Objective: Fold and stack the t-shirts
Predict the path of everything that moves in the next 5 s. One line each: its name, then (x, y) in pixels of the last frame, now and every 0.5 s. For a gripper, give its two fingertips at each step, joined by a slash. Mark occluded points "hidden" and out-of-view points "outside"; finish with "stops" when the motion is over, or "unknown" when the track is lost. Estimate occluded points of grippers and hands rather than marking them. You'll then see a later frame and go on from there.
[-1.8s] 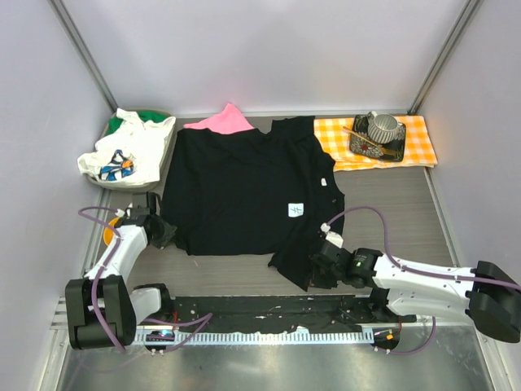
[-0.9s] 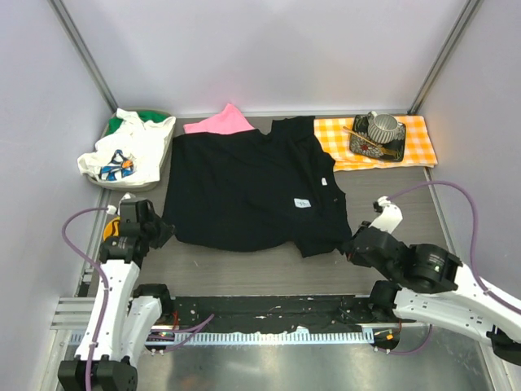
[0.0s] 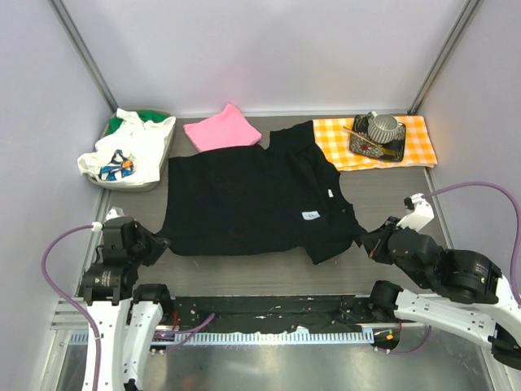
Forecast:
black t-shirt: (257, 198) (255, 196) (256, 192) (257, 190) (256, 190) (256, 191) (256, 191) stops
robot's left gripper: (170, 240)/(170, 240) (173, 229)/(173, 229) (171, 220)/(171, 220) (174, 218)/(174, 218) (173, 233)/(173, 233) (175, 243)/(175, 243) (176, 235)/(176, 235) (176, 226)/(176, 226) (172, 221)/(172, 221) (165, 229)/(178, 206) (166, 226)/(178, 202)
robot's right gripper: (359, 237)/(359, 237) (335, 213)/(335, 213) (337, 190)/(337, 190) (327, 184)/(327, 184) (329, 184)/(329, 184) (331, 189)/(331, 189) (318, 184)/(318, 184) (311, 163)/(311, 163) (301, 161)/(301, 161) (295, 153)/(295, 153) (286, 155)/(311, 157)

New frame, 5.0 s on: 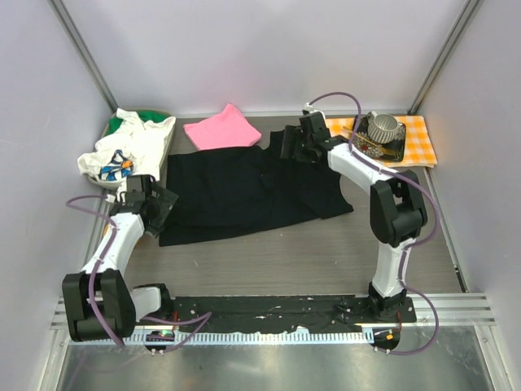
robot's left gripper: (165, 226)/(177, 202) (188, 233)/(206, 213) (192, 231)/(210, 212) (195, 227)/(213, 208) (202, 222)/(219, 203) (201, 223)/(219, 205) (201, 222)/(219, 205) (197, 227)/(216, 210) (191, 217)/(210, 198) (191, 233)/(211, 215) (192, 235)/(212, 217)
robot's right gripper: (283, 154)/(307, 156) (319, 177)/(346, 182) (346, 200)/(370, 208) (337, 202)/(358, 210) (335, 206)/(354, 213) (343, 208)/(352, 212) (354, 208)/(355, 208) (341, 195)/(364, 203) (301, 174)/(324, 179) (295, 193)/(316, 197) (308, 212)/(330, 217)

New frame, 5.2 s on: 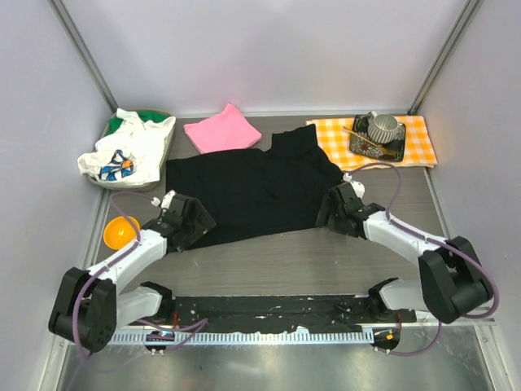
black t-shirt: (252, 191) (249, 201) (248, 203) (247, 204) (248, 204) (249, 204) (253, 208) (256, 224) (257, 231) (257, 231) (257, 226)
robot's left gripper: (195, 241)/(215, 224) (193, 264)/(215, 247) (195, 237)/(218, 221) (193, 236)/(217, 220) (194, 236)/(218, 220) (194, 236)/(218, 220) (193, 236)/(217, 220) (194, 237)/(218, 222) (195, 239)/(218, 224) (196, 236)/(220, 222) (199, 234)/(223, 220)
robot's right gripper: (319, 224)/(342, 230) (326, 224)/(350, 231) (294, 218)/(315, 223) (299, 232)/(320, 235) (303, 227)/(325, 230) (290, 219)/(311, 221) (288, 235)/(310, 236) (277, 275)/(298, 274) (277, 259)/(302, 257) (291, 216)/(315, 221) (288, 204)/(311, 208)

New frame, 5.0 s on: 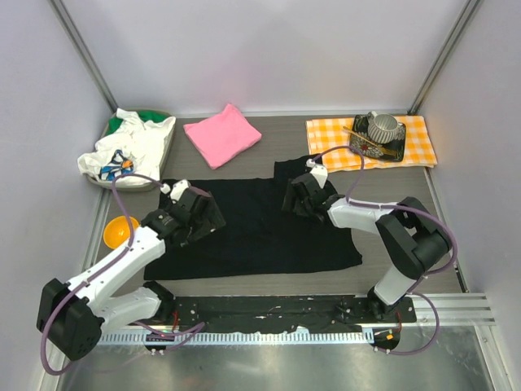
robot's left gripper: (199, 234)/(223, 220) (198, 214)/(223, 200) (180, 193)/(200, 176) (179, 184)/(195, 171) (174, 184)/(187, 174) (180, 179)/(180, 179) stops
robot's right gripper: (288, 205)/(311, 209) (304, 212)/(328, 215) (306, 193)/(332, 198) (311, 199)/(337, 202) (310, 202)/(336, 205) (311, 201)/(337, 204) (313, 160)/(336, 167) (316, 150)/(332, 156) (314, 151)/(326, 156) (317, 155)/(322, 157) (319, 156)/(319, 156)

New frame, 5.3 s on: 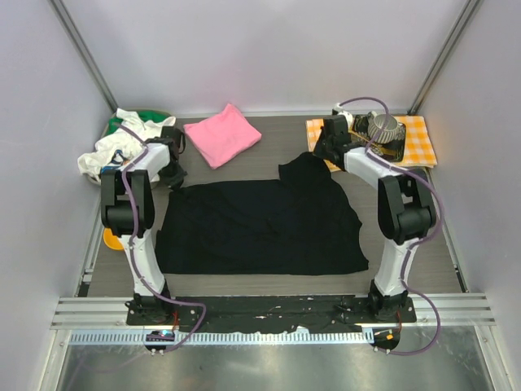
black t-shirt: (263, 224) (263, 229) (262, 234) (261, 240) stops
robot's left gripper: (177, 189)/(177, 189) (173, 198)/(173, 198) (167, 210)/(167, 210) (164, 216)/(164, 216) (159, 243)/(180, 223) (165, 226)/(187, 206) (174, 222)/(195, 205) (174, 221)/(195, 203) (173, 221)/(195, 204) (173, 226)/(194, 208) (173, 227)/(194, 209)
robot's right gripper: (318, 150)/(318, 150) (343, 155)/(343, 155) (359, 184)/(359, 184) (345, 219)/(345, 219) (348, 235)/(354, 237) (324, 222)/(352, 228) (304, 218)/(320, 219) (304, 220)/(310, 220) (306, 221)/(306, 221) (302, 240)/(312, 238) (298, 244)/(317, 240)

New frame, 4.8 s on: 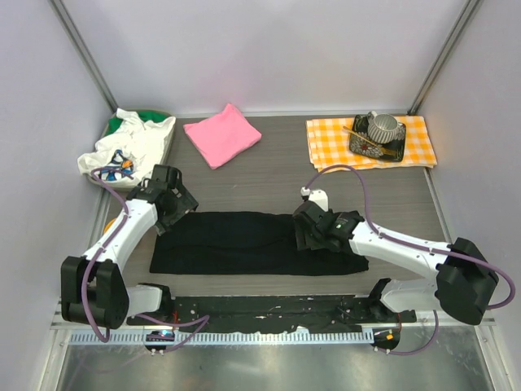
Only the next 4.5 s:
black t-shirt: (260, 244) (260, 244) (260, 244) (260, 244) (260, 242) (258, 231) (253, 218) (254, 219) (260, 221) (294, 235)
robot's left gripper: (173, 227)/(194, 209) (173, 227)/(194, 209) (177, 212)/(199, 195) (186, 211)/(210, 196) (189, 213)/(212, 198) (185, 213)/(208, 198) (191, 230)/(214, 215) (203, 242)/(227, 230) (223, 255)/(249, 248) (293, 277)/(322, 277)
robot's right gripper: (301, 242)/(320, 239) (288, 266)/(306, 260) (297, 218)/(321, 217) (311, 211)/(334, 213) (317, 216)/(338, 221) (316, 193)/(336, 198) (279, 149)/(297, 153) (261, 153)/(284, 155) (277, 118)/(305, 122) (288, 171)/(315, 172)

